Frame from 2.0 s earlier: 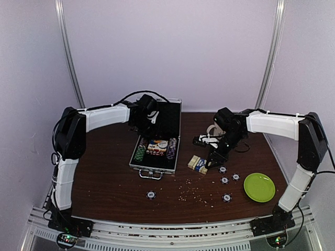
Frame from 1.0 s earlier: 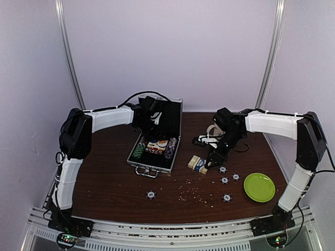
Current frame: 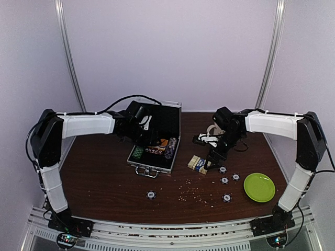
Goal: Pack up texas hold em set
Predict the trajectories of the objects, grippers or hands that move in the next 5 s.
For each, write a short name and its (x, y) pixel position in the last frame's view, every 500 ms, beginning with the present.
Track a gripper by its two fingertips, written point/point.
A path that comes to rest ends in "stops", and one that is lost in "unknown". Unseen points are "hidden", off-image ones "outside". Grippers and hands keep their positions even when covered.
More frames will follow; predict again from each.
yellow and blue card box: (199, 164) (199, 164) (199, 164) (200, 165) (190, 160) (177, 153) (165, 152) (157, 155) stops
left gripper: (153, 146)/(160, 142) (144, 156)/(147, 147) (139, 164)/(141, 152) (133, 162)/(135, 151) (130, 158)/(132, 147) (135, 157)/(137, 148) (135, 159)/(137, 151) (129, 156)/(131, 152) (126, 159)/(127, 155) stops
right gripper: (205, 168)/(217, 166) (199, 169)/(210, 167) (196, 169)/(207, 167) (197, 170)/(207, 167) (188, 166)/(198, 163) (175, 159)/(185, 156) (164, 158)/(175, 156) (155, 160)/(165, 160) (154, 160)/(165, 161) (151, 152)/(163, 153) (151, 146)/(164, 148)

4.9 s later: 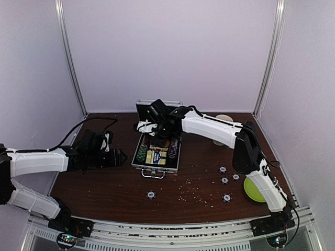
left gripper: (126, 159)/(128, 156) (126, 159)/(128, 156) (126, 160)/(128, 157) (124, 154)/(126, 150) (137, 178)/(144, 176) (146, 197)/(157, 194) (146, 197)/(157, 195) (147, 198)/(156, 196) (153, 190)/(160, 189) (162, 171)/(169, 170) (167, 162)/(173, 159)
right gripper: (151, 145)/(163, 147) (155, 152)/(166, 153) (157, 153)/(169, 154) (167, 141)/(180, 142) (197, 158)/(209, 159) (215, 167)/(228, 170) (214, 169)/(227, 171) (214, 170)/(226, 172) (214, 170)/(227, 172) (216, 169)/(228, 170) (216, 169)/(229, 170)

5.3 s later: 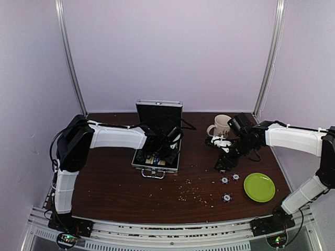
left gripper: (168, 162)/(174, 159) (168, 162)/(174, 159) (166, 160)/(174, 156) (163, 157)/(171, 153) (156, 165)/(163, 162) (156, 167)/(163, 163) stops
right gripper: (216, 169)/(228, 170) (216, 170)/(229, 172) (216, 171)/(229, 172) (220, 172)/(232, 172) (232, 175)/(242, 174) (232, 177)/(241, 177) (232, 178)/(240, 177) (232, 179)/(240, 178) (229, 180)/(238, 179) stops

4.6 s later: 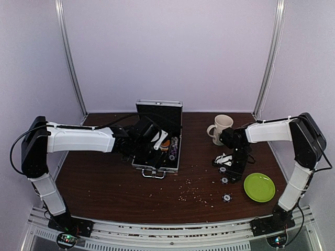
purple poker chip: (234, 179) (234, 179) (234, 179) (234, 182) (232, 193) (232, 193) (232, 193) hidden hidden hidden (227, 191)
right gripper: (229, 181)/(239, 180) (229, 181)/(239, 180) (230, 181)/(239, 180) (229, 181)/(238, 179) (227, 182)/(235, 180) (234, 191)/(243, 188) (231, 197)/(241, 193) (230, 198)/(241, 194) (230, 198)/(240, 195) (229, 197)/(239, 193) (225, 183)/(235, 180)

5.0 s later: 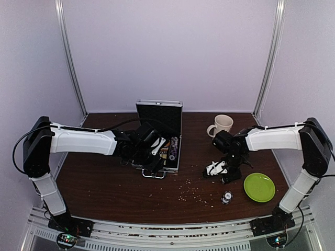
purple poker chip: (228, 196) (233, 214) (236, 229) hidden hidden hidden (218, 226) (218, 226) (197, 208) stops
left gripper: (154, 173)/(161, 169) (152, 174)/(160, 170) (151, 175)/(158, 171) (150, 175)/(157, 170) (148, 175)/(155, 170) (147, 175)/(154, 170) (144, 177)/(151, 171) stops
right gripper: (225, 183)/(235, 180) (231, 194)/(242, 191) (240, 211)/(251, 206) (238, 217)/(248, 213) (236, 224)/(245, 219) (233, 226)/(242, 222) (228, 218)/(237, 212) (226, 229)/(235, 223) (209, 214)/(220, 210) (209, 206)/(220, 202) (217, 205)/(228, 201)

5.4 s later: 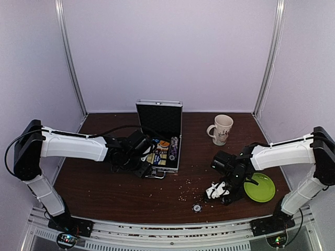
left gripper: (142, 178)/(149, 173) (140, 180)/(146, 174) (137, 182)/(143, 176) (137, 182)/(143, 176) (137, 182)/(143, 176) (137, 182)/(143, 176) (136, 182)/(143, 176) (133, 182)/(139, 176) (127, 183)/(132, 175) (123, 183)/(127, 174) (123, 183)/(127, 174)
right gripper: (225, 204)/(235, 200) (212, 207)/(223, 204) (198, 211)/(209, 208) (195, 212)/(206, 209) (195, 212)/(205, 209) (195, 213)/(205, 210) (193, 208)/(203, 206) (186, 192)/(195, 190) (174, 169)/(182, 168) (169, 165)/(178, 165) (168, 166)/(177, 166)

